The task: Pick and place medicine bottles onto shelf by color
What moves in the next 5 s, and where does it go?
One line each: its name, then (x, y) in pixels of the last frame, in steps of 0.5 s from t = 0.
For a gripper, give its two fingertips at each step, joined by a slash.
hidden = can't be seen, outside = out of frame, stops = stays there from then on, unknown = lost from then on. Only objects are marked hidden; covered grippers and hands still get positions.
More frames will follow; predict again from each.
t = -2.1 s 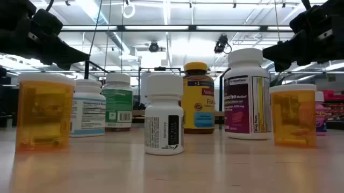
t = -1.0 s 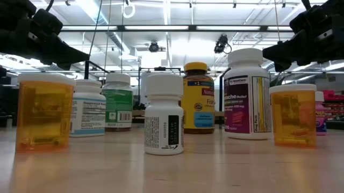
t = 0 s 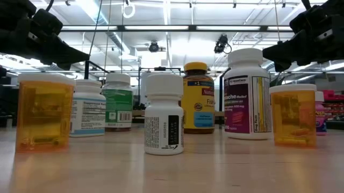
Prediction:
robot's left gripper: (88, 58)/(88, 58) (88, 58)/(88, 58) (90, 53)/(89, 53) (91, 49)/(90, 48) (89, 48)/(88, 47) (99, 46)/(99, 46) (108, 48)/(107, 46) (113, 53)/(112, 48) (116, 51)/(113, 43) (125, 61)/(123, 51) (124, 86)/(123, 78)

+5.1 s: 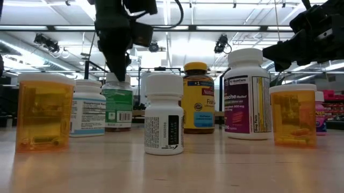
green-label bottle with white cap: (117, 102) (116, 102) (122, 95) (129, 85) (136, 75) (135, 79) (131, 86) (127, 92) (124, 94) stops
robot's left gripper: (124, 89)/(123, 82) (122, 100)/(120, 96) (122, 99)/(120, 96) (126, 93)/(124, 89) (141, 71)/(143, 66) (132, 81)/(137, 79) (135, 87)/(136, 86) (129, 92)/(130, 92) (127, 91)/(128, 94) (135, 79)/(134, 83) (144, 65)/(145, 62)

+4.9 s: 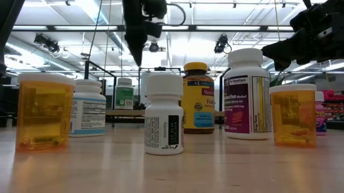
yellow fish oil bottle: (197, 99) (197, 99) (197, 99) (197, 99) (197, 99) (195, 99) (190, 98) (178, 87) (159, 73) (141, 81) (134, 87)
robot's left gripper: (140, 66)/(141, 65) (165, 66)/(167, 61) (202, 49)/(206, 32) (210, 66)/(214, 53) (204, 82)/(209, 73) (202, 94)/(205, 86) (197, 98)/(199, 92) (182, 84)/(180, 77) (166, 73)/(166, 68) (150, 76)/(151, 73) (139, 87)/(144, 87)

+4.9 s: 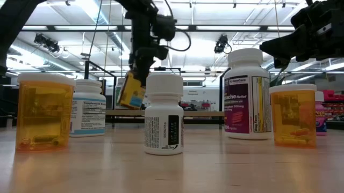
yellow fish oil bottle: (134, 87) (133, 88) (134, 88) (134, 88) (126, 88) (120, 87) (117, 87) stops
robot's left gripper: (140, 86)/(144, 86) (138, 88)/(144, 88) (145, 79)/(151, 78) (151, 72)/(155, 77) (138, 71)/(140, 78) (132, 70)/(134, 77) (128, 70)/(129, 77) (128, 70)/(129, 76) (130, 70)/(130, 77) (131, 67)/(132, 75) (142, 42)/(142, 43)

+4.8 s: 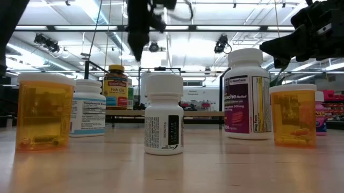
robot's left gripper: (138, 54)/(139, 61) (138, 25)/(135, 16) (78, 30)/(73, 14) outside outside outside outside outside outside outside outside

